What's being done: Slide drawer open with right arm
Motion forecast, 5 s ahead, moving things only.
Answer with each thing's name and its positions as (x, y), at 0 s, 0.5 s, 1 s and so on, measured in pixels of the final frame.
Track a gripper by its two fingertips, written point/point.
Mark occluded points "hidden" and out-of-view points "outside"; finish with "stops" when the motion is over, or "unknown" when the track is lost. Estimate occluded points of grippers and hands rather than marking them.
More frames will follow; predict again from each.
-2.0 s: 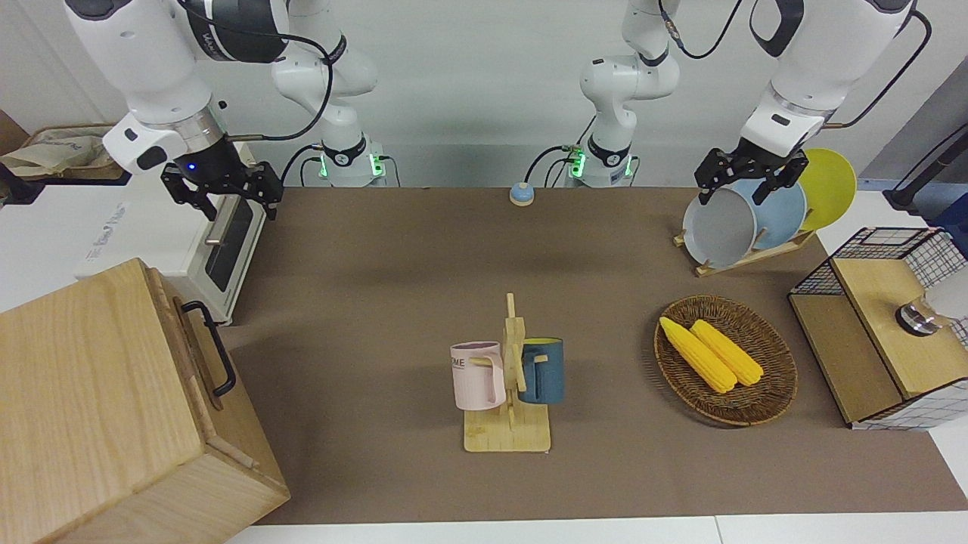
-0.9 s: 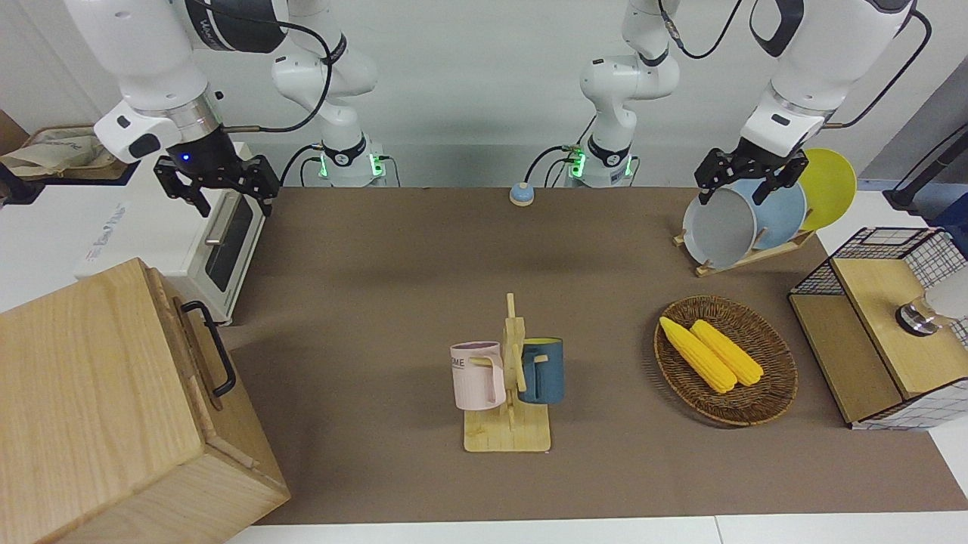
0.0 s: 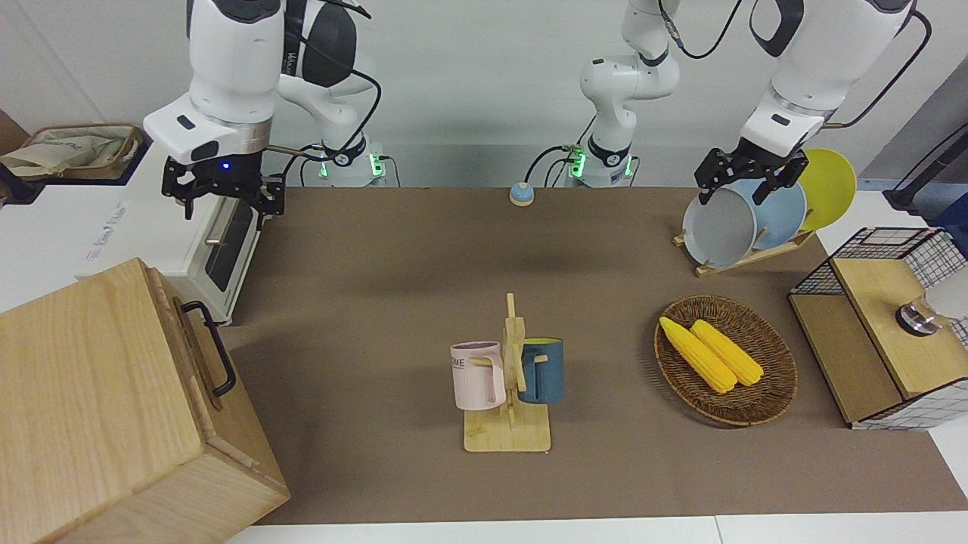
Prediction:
wooden drawer with black handle: (121, 393) (121, 393) (121, 393) (121, 393) (121, 393) (121, 393) (134, 387) (158, 375) (183, 363) (222, 343) (247, 331)
small green packet: hidden hidden hidden hidden hidden hidden hidden hidden (227, 334) (269, 314) (298, 300)
robot's right gripper: (192, 215)/(257, 226) (206, 225)/(268, 241) (224, 258)/(274, 279) (233, 287)/(269, 309) (219, 309)/(248, 333) (179, 326)/(210, 349) (189, 343)/(203, 353) (197, 348)/(203, 352) (257, 319)/(261, 324) (308, 294)/(312, 299) (342, 277)/(345, 282)

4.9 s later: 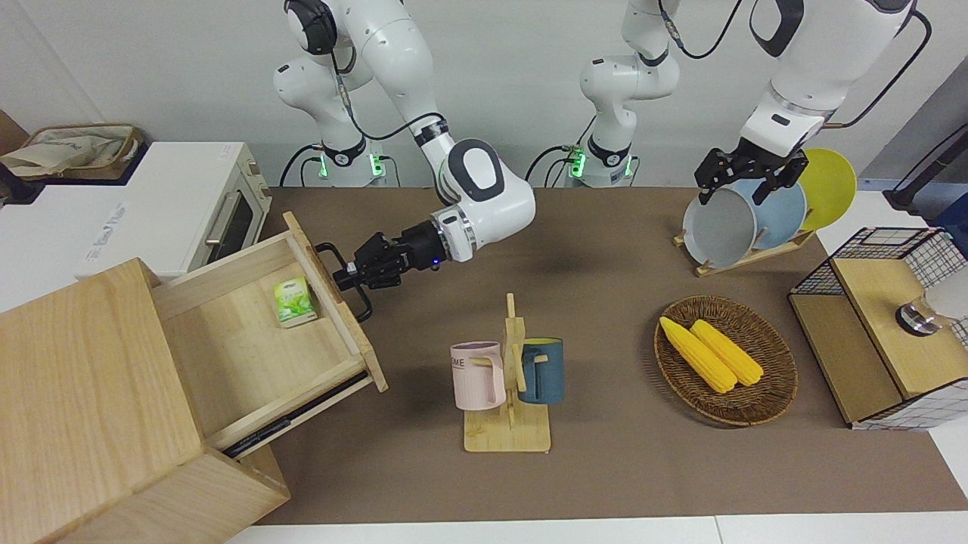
wooden drawer with black handle: (245, 332) (254, 327) (260, 324) stops
small green packet: (295, 301) (305, 297) (312, 293) stops
robot's right gripper: (335, 280)/(337, 286) (347, 274)/(349, 280) (351, 272)/(353, 278) (355, 269)/(358, 276) (354, 254)/(366, 282) (359, 254)/(371, 283) (386, 245)/(396, 275) (394, 238)/(412, 268) (394, 231)/(421, 260) (366, 217)/(407, 244) (329, 205)/(383, 227)

